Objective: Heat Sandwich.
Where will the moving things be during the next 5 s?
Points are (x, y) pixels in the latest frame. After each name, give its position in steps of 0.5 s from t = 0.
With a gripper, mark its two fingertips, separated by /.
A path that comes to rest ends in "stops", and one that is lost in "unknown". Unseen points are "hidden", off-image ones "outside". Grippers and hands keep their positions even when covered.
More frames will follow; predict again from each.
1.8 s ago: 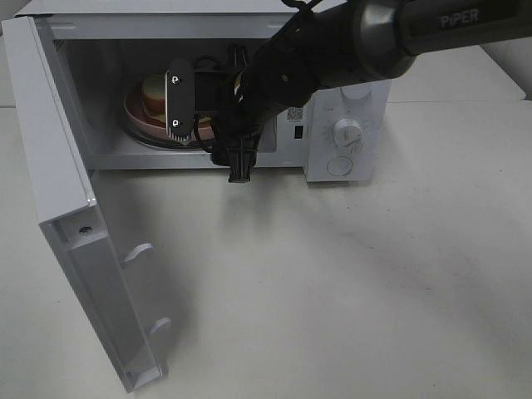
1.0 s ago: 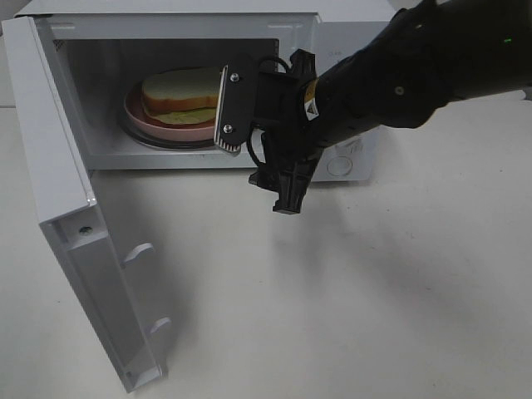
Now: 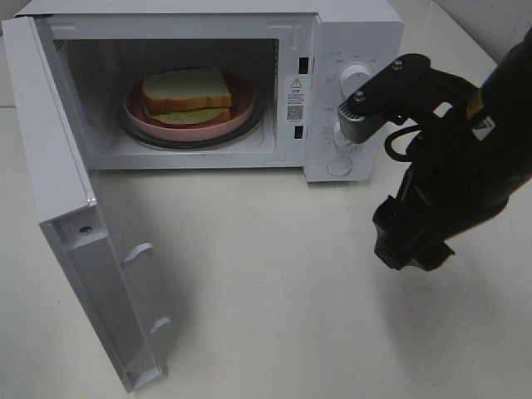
right gripper: (384, 253)/(397, 209) (446, 283)/(503, 283) outside outside outside outside outside outside outside outside outside

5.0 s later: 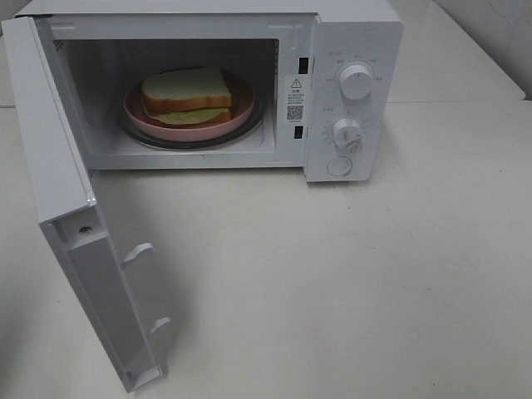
white microwave door: (68, 196) (68, 196) (68, 196) (83, 187) (158, 140) (172, 110) (172, 116) (171, 108) (171, 104) stops
left gripper: outside outside outside (15, 142)/(18, 147) (88, 115)/(92, 120) (130, 81)/(135, 86) (208, 89)/(212, 93) (238, 78)/(242, 82) (265, 78)/(269, 82) (280, 76)/(284, 79) (283, 75)/(287, 78)

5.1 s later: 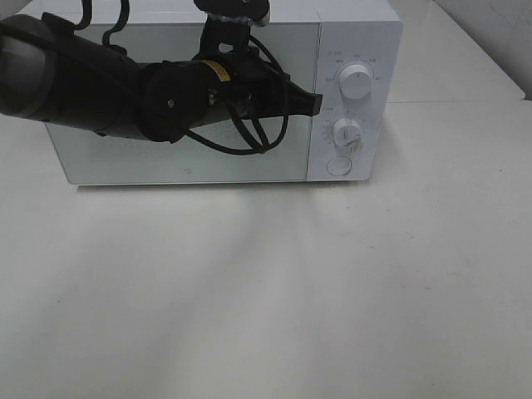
left gripper: (283, 76)/(287, 79) (269, 79)/(273, 82) (230, 94)/(234, 97) (168, 164)/(174, 165) (106, 234)/(113, 232) outside outside outside outside outside outside

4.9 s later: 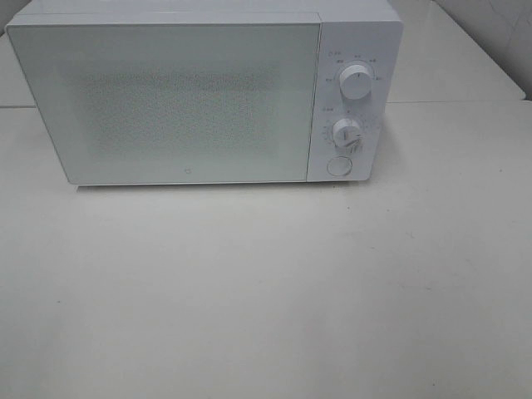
right gripper: outside outside outside outside outside outside outside outside (520, 53)/(530, 57) (474, 87)/(519, 94) (429, 118)/(500, 127)

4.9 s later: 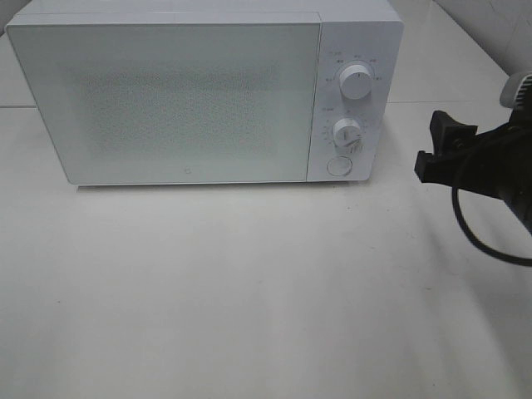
right gripper: (437, 115)/(509, 125) (394, 133)/(466, 138) (352, 150)/(424, 151) (342, 144)/(411, 144) (328, 132)/(387, 132) (316, 134)/(371, 134) (318, 133)/(372, 133) (321, 130)/(373, 131) (326, 129)/(371, 130) (332, 130)/(362, 132) (332, 129)/(361, 134)

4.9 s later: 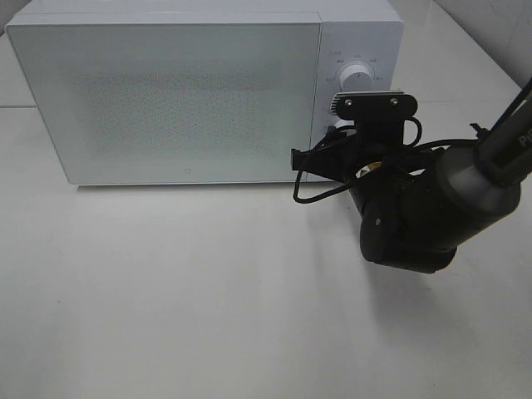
right gripper: (332, 130)/(362, 133) (334, 126)/(359, 137) (337, 123)/(357, 141) (340, 120)/(354, 145) (350, 118)/(344, 146) (351, 118)/(343, 146) (352, 118)/(342, 146) (354, 111)/(338, 155) (353, 110)/(338, 157) (350, 110)/(342, 168) (350, 151)/(359, 192)

